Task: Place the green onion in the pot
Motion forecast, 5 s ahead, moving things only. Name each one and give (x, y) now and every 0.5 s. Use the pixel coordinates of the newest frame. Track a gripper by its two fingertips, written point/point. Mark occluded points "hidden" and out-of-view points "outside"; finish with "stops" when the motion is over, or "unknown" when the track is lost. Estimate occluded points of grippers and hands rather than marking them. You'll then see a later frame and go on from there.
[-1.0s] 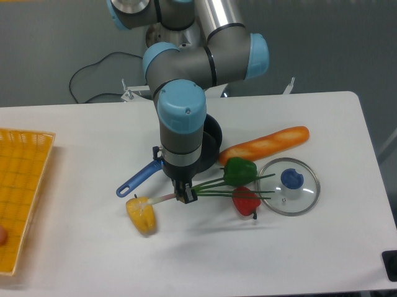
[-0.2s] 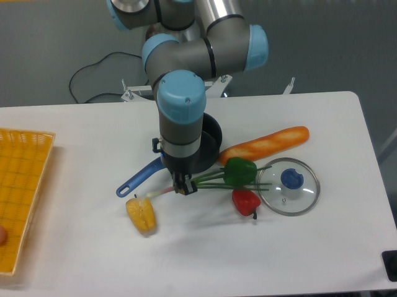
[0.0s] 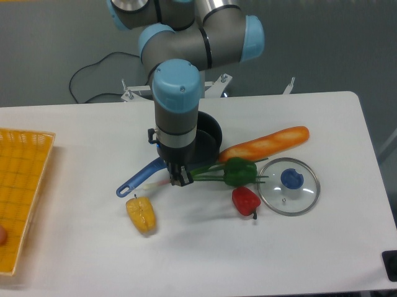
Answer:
green onion: (203, 175) (185, 160) (175, 147) (166, 143) (156, 139) (151, 138) (152, 137) (155, 138) (159, 139) (161, 140) (163, 144)
gripper: (178, 183)/(176, 179) (158, 169)/(156, 165) (149, 155)/(147, 151) (140, 150)/(137, 146) (130, 147)/(128, 142) (124, 146)/(121, 140) (125, 145)/(123, 140) (129, 146)/(127, 141) (134, 148)/(131, 142) (136, 148)/(133, 142) (139, 152)/(132, 137)

